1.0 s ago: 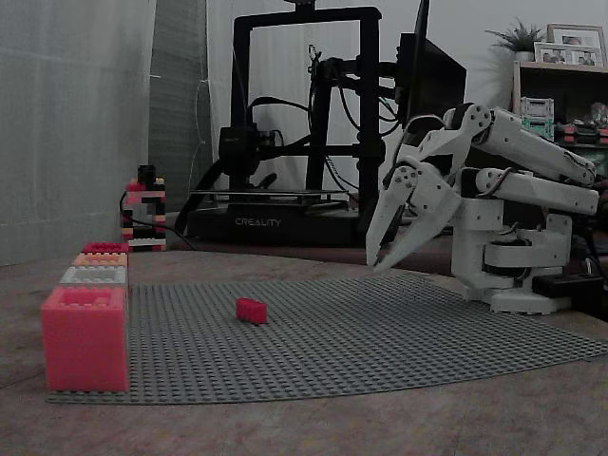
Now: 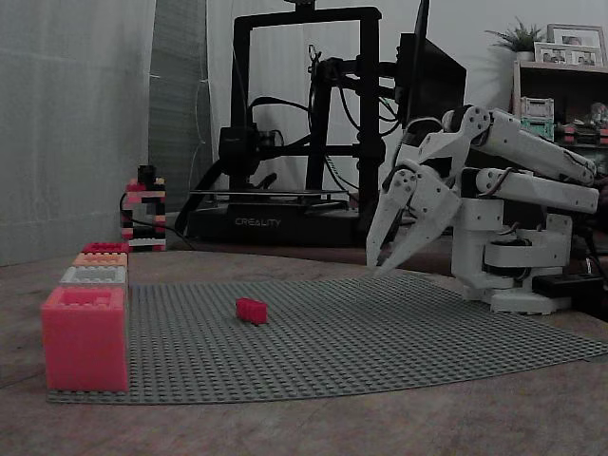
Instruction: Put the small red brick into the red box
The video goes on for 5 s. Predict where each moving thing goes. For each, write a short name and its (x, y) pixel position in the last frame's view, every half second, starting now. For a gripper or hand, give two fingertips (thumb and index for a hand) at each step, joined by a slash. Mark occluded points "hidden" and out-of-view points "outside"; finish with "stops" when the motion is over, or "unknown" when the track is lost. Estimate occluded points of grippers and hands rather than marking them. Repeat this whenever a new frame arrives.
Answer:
small red brick: (251, 311) (251, 311) (251, 311) (251, 311) (246, 306) (234, 294) (222, 283) (148, 168) (122, 204) hidden hidden
human hand: outside outside (575, 144)/(572, 156) (567, 144)/(565, 156) (562, 143)/(561, 156) (561, 143)/(559, 155) (561, 143)/(558, 155) (553, 146)/(550, 156) (551, 146)/(544, 158) stops
gripper: (375, 272)/(375, 272) (342, 237)/(342, 237) (289, 259)/(264, 256) (277, 296)/(247, 297) (270, 306)/(241, 307) (267, 317)/(244, 318) (247, 307)/(241, 307) (150, 178)/(146, 173) (124, 215)/(121, 211) (111, 227)/(107, 222) (111, 235)/(106, 229)

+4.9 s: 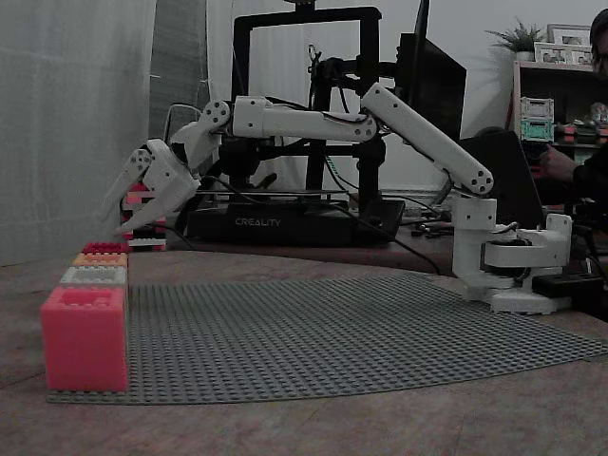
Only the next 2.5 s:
human hand: (548, 146)/(541, 159) (566, 135)/(561, 144) (599, 160)/(596, 170) outside outside outside
gripper: (110, 235)/(103, 227) (135, 180)/(135, 180) (312, 230)/(312, 230) (366, 255)/(366, 255) (374, 266)/(374, 266) (374, 268)/(374, 268)

